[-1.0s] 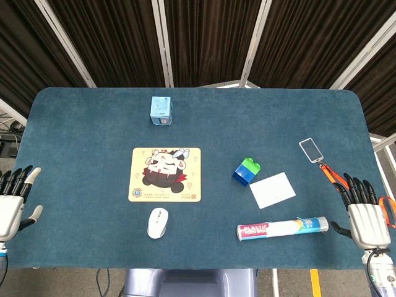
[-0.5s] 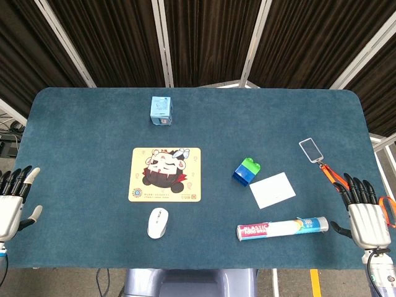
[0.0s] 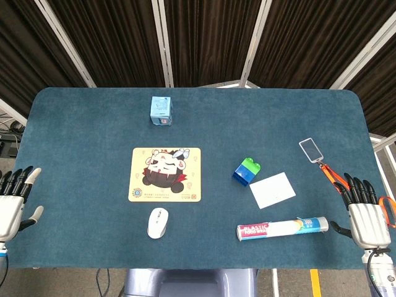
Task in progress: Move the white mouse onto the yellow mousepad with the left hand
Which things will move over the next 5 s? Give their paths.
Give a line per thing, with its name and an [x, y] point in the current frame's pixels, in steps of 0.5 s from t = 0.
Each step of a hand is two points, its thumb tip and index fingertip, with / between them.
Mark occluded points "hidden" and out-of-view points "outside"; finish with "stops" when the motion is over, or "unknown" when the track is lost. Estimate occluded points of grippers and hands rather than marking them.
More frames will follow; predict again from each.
white computer mouse: [158, 223] [158, 223] [158, 223] [158, 223] [158, 223] [158, 223] [158, 222] [160, 205] [163, 185] [166, 174] [168, 172]
left robot hand: [41, 208]/[40, 170] [79, 204]/[98, 178] [116, 207]/[135, 195] [144, 221]/[160, 214] [154, 226]/[172, 218] [155, 226]/[172, 220] [156, 225]/[173, 220] [158, 210]/[175, 204] [161, 191]/[178, 184] [165, 180]/[181, 173] [166, 178]/[181, 171]

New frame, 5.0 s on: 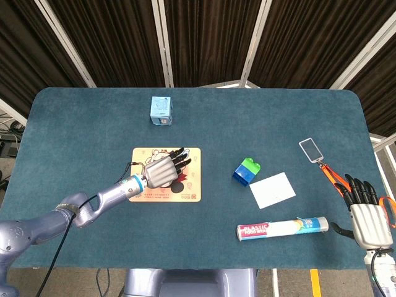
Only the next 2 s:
left robot hand: [166, 178]/[181, 171] [166, 177]/[183, 170] [161, 176]/[182, 165] [128, 176]/[144, 152] [57, 191]/[59, 153]

